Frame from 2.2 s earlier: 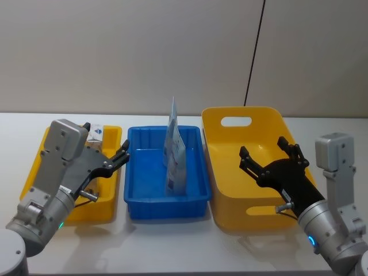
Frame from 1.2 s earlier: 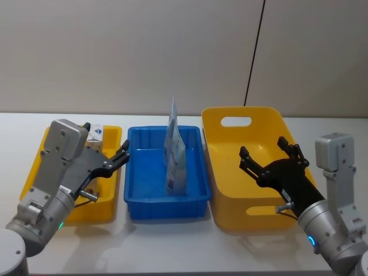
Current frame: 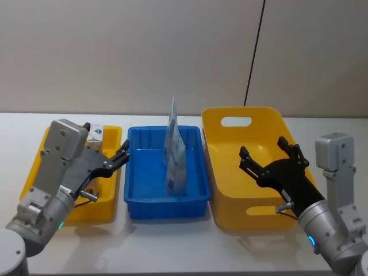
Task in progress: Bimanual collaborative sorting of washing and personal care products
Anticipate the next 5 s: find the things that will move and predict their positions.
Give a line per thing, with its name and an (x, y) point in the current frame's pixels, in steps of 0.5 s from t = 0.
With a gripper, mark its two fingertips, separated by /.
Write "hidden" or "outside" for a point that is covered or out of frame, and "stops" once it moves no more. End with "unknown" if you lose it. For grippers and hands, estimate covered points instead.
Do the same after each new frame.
white soap pack: (90, 174) (90, 174) (90, 174) (90, 174) (90, 174) (90, 174) (90, 174) (90, 174) (91, 173) (91, 173) (91, 165)
robot's left gripper: (89, 125)/(126, 143) (84, 136)/(121, 153) (74, 157)/(111, 172) (73, 165)/(107, 180) (72, 166)/(105, 181) (64, 164)/(98, 177) (67, 161)/(100, 173) (73, 160)/(104, 172) (82, 162)/(99, 169) (85, 163)/(96, 168) (86, 151)/(97, 158)

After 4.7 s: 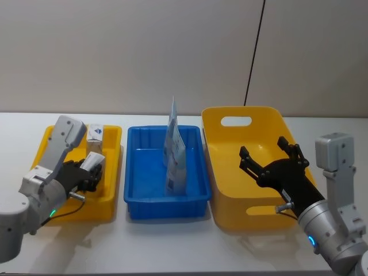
white soap pack: (91, 172) (91, 160) (94, 145) (117, 146) (143, 152) (160, 169) (166, 178) (167, 181) stops
robot's left gripper: (86, 162)/(97, 167) (85, 142)/(96, 150) (90, 129)/(100, 139) (114, 127)/(123, 138) (142, 137)/(149, 149) (160, 153)/(165, 166) (165, 162)/(170, 175) (167, 164)/(171, 178) stops
robot's right gripper: (243, 148)/(280, 138) (243, 148)/(280, 138) (243, 148)/(280, 138) (243, 148)/(280, 138) (243, 148)/(280, 138) (243, 148)/(280, 138) (243, 148)/(280, 138) (243, 148)/(280, 138) (233, 148)/(270, 135) (209, 153)/(242, 135) (197, 164)/(226, 138)

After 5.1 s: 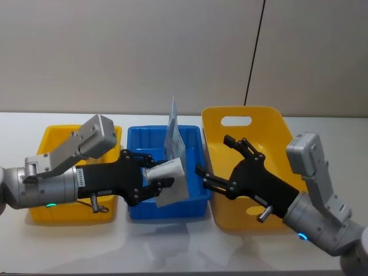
robot's right gripper: (197, 166)/(225, 138) (202, 178)/(222, 142) (199, 190)/(215, 151) (191, 198)/(204, 159) (181, 198)/(195, 161) (173, 205)/(185, 167) (168, 200)/(180, 164) (163, 197)/(174, 161) (159, 194)/(169, 164) (160, 188)/(166, 170) (160, 187)/(166, 171)

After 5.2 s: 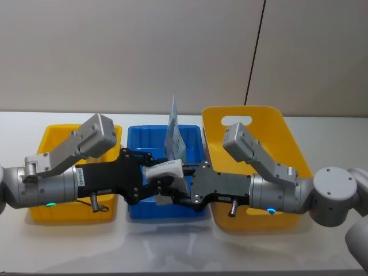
white soap pack: (166, 182) (168, 179) (170, 176) (180, 171) (199, 157) (222, 137) (243, 122) (262, 119) (278, 128) (286, 142) (253, 186)
robot's left gripper: (167, 165)/(171, 179) (167, 161)/(174, 185) (164, 154)/(175, 193) stops
robot's right gripper: (160, 187)/(166, 171) (161, 184)/(165, 171) (163, 181)/(167, 168) (174, 176)/(180, 164) (192, 159)/(199, 148) (215, 137)/(224, 128) (236, 120)/(248, 114) (255, 116)/(269, 112) (272, 125)/(286, 124) (279, 141)/(293, 141) (272, 146)/(304, 148)

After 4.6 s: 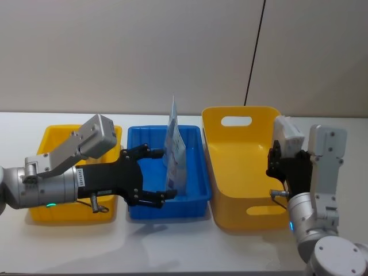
white soap pack: (287, 144) (245, 197) (242, 196) (242, 196) (242, 196) (242, 196) (242, 196) (242, 196) (242, 196) (242, 196) hidden
robot's left gripper: (164, 153)/(175, 193) (164, 153)/(175, 193) (164, 153)/(175, 193) (164, 153)/(175, 193) (164, 153)/(175, 193) (164, 153)/(175, 193) (164, 153)/(175, 193) (164, 153)/(175, 193) (164, 153)/(175, 193) (163, 153)/(175, 193) (153, 147)/(167, 185)
robot's right gripper: (279, 142)/(294, 143) (270, 147)/(306, 149) (268, 148)/(309, 151) (269, 148)/(309, 151) (265, 148)/(306, 150) (251, 145)/(291, 143) (233, 143)/(271, 135) (204, 151)/(239, 137) (190, 154)/(224, 138) (180, 156)/(215, 140) (175, 157)/(209, 140)

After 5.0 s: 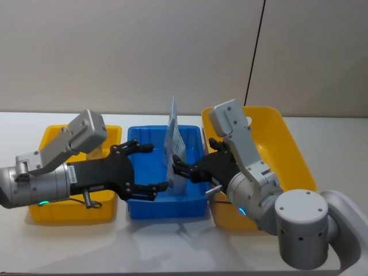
light blue refill pouch: (176, 163) (176, 163) (176, 163) (176, 163) (176, 163) (176, 163) (177, 162) (179, 161) (185, 148) (195, 120) (210, 97)
robot's left gripper: (153, 147)/(167, 185) (143, 142)/(158, 177) (139, 141)/(155, 175) stops
robot's right gripper: (175, 157)/(209, 140) (175, 157)/(209, 140) (173, 157)/(207, 142) (167, 157)/(200, 143) (162, 156)/(194, 141) (165, 153)/(186, 143) (172, 150)/(178, 147) (173, 149)/(178, 147) (182, 131)/(187, 129) (196, 101)/(201, 99) (212, 76)/(217, 74)

